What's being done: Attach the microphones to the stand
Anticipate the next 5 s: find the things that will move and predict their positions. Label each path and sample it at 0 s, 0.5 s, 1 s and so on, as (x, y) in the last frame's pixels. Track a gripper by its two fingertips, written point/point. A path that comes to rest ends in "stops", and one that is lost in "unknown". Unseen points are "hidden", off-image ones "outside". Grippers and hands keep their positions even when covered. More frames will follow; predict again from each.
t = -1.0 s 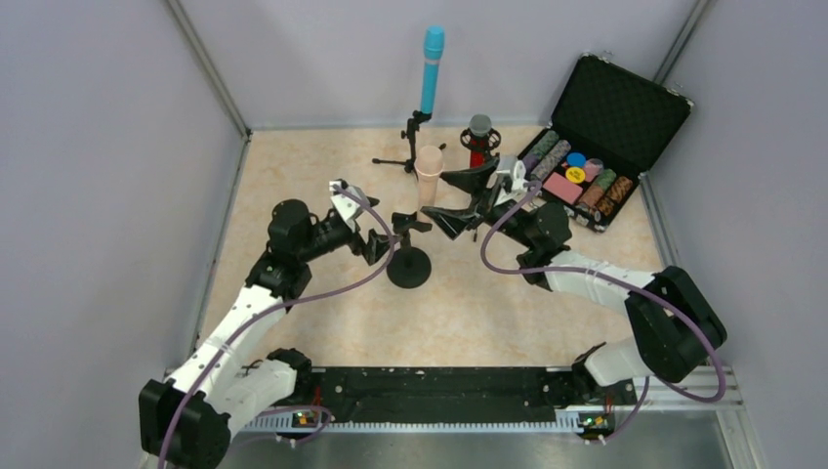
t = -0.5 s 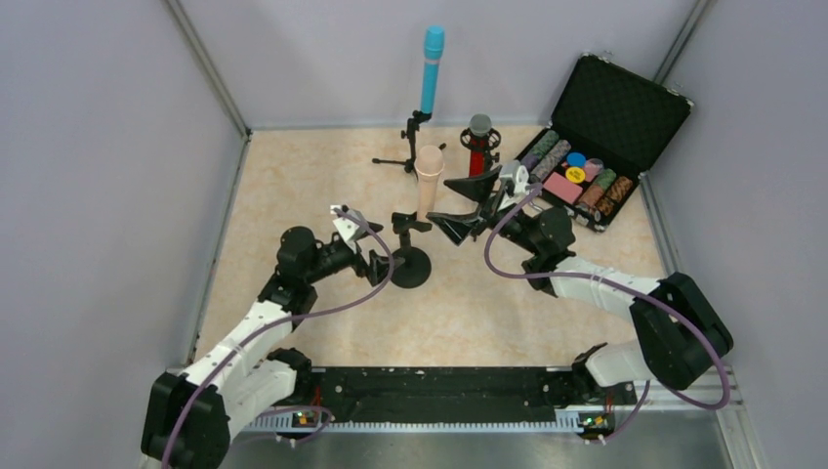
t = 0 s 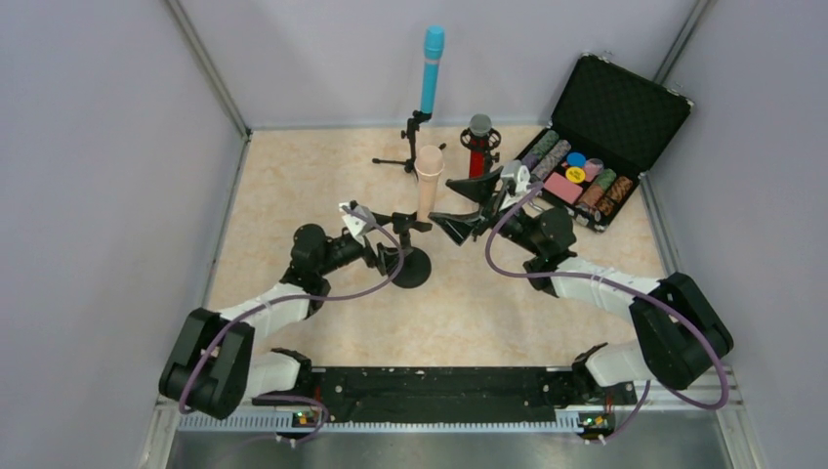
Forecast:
beige microphone: (428, 179) (433, 181) (435, 183) (435, 167) (439, 153) (446, 138) (443, 121) (444, 110) (443, 109) (434, 110) (432, 122)
black round-base microphone stand: (409, 255) (410, 256) (410, 257) (412, 249) (417, 244) (424, 240) (425, 234) (423, 233) (419, 231) (412, 234) (412, 237)
robot's left gripper: (394, 219)/(412, 247) (411, 224)/(417, 237) (414, 228)/(417, 236) (414, 216)/(417, 225) (416, 202)/(418, 212) (425, 194)/(427, 204) (424, 183)/(427, 194) (421, 178)/(425, 188) (421, 176)/(425, 184) (411, 176)/(416, 182) (411, 184)/(416, 191)
robot's right gripper: (430, 211)/(446, 182) (432, 210)/(448, 182) (433, 213)/(450, 184) (449, 224)/(467, 194) (443, 242)/(457, 211) (422, 250)/(432, 222) (417, 257)/(424, 234) (419, 256)/(429, 229) (421, 250)/(434, 219) (441, 243)/(455, 214) (442, 247)/(457, 219)

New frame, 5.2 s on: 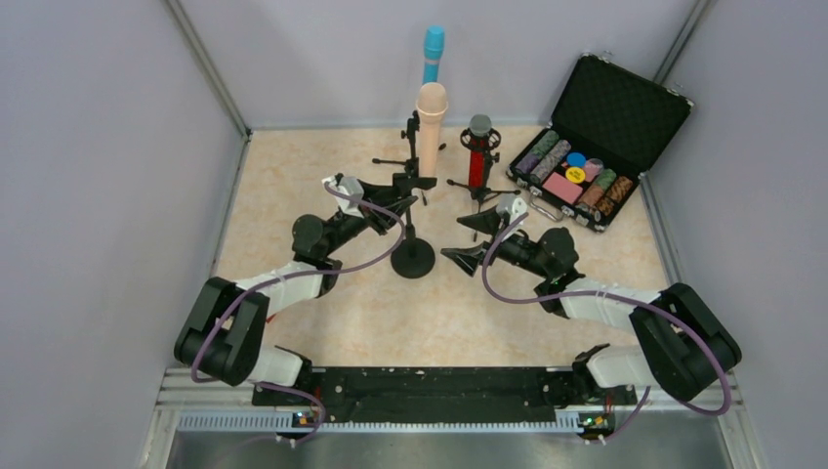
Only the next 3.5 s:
robot's left gripper: (410, 186)/(415, 193) (403, 182)/(417, 203) (390, 190)/(415, 218) (363, 209)/(393, 227) (322, 216)/(356, 219) (291, 228)/(325, 223) (289, 230)/(324, 227) (285, 225)/(320, 221)
robot's right gripper: (442, 247)/(457, 219) (442, 247)/(457, 219) (444, 246)/(459, 219) (464, 251)/(481, 230) (500, 231)/(527, 219) (536, 229)/(573, 226) (557, 230)/(594, 235) (562, 223)/(599, 229)

